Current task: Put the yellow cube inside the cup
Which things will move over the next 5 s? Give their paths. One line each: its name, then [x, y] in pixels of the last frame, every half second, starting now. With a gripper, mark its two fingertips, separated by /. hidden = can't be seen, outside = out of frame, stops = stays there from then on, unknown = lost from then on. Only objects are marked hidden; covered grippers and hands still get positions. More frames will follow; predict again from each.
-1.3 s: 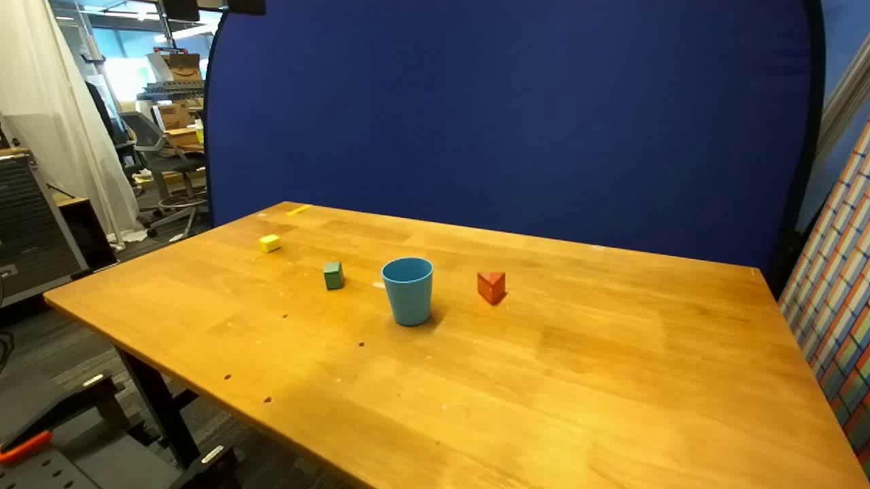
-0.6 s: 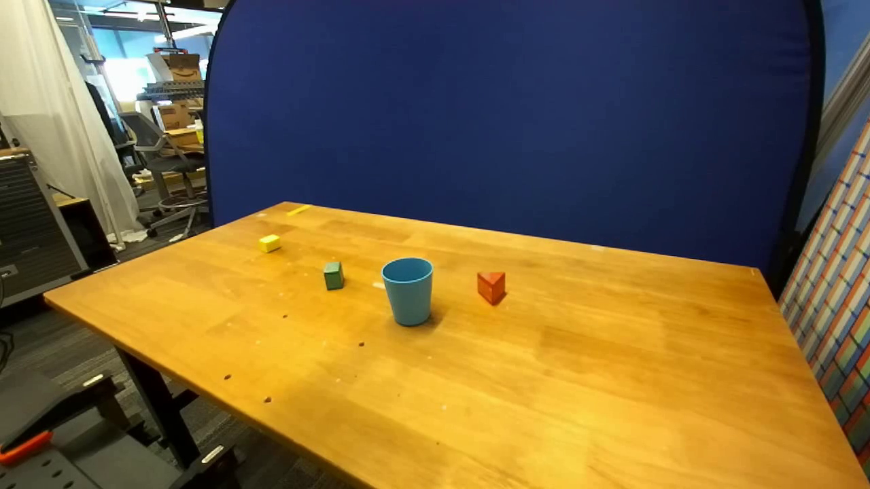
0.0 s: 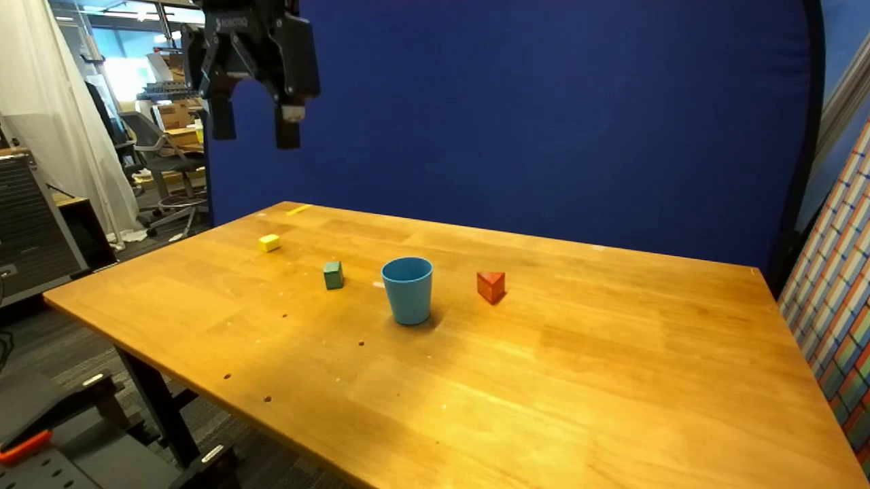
yellow cube: [270, 243] [270, 243] [270, 243] [270, 243] [270, 243] [270, 243] [284, 243] [322, 238] [370, 227] [418, 216] [424, 229]
gripper: [289, 147]/[229, 140] [284, 228]/[229, 225] [276, 246]/[228, 245] [291, 248]/[247, 248] [291, 251]/[250, 253] [288, 247]/[249, 250] [286, 247]/[264, 249] [345, 242]/[325, 247] [423, 220]/[401, 226] [471, 205]/[444, 210] [441, 239]/[414, 239]

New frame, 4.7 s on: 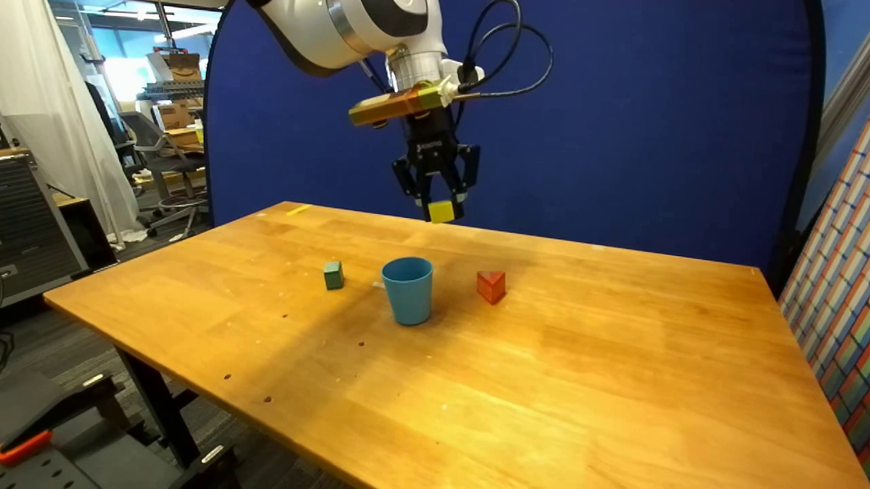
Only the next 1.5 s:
yellow cube: [440, 211] [422, 237] [421, 247] [413, 254]
gripper: [460, 221]/[433, 223] [439, 247]/[412, 247] [442, 262]/[416, 258] [434, 264]/[399, 256]

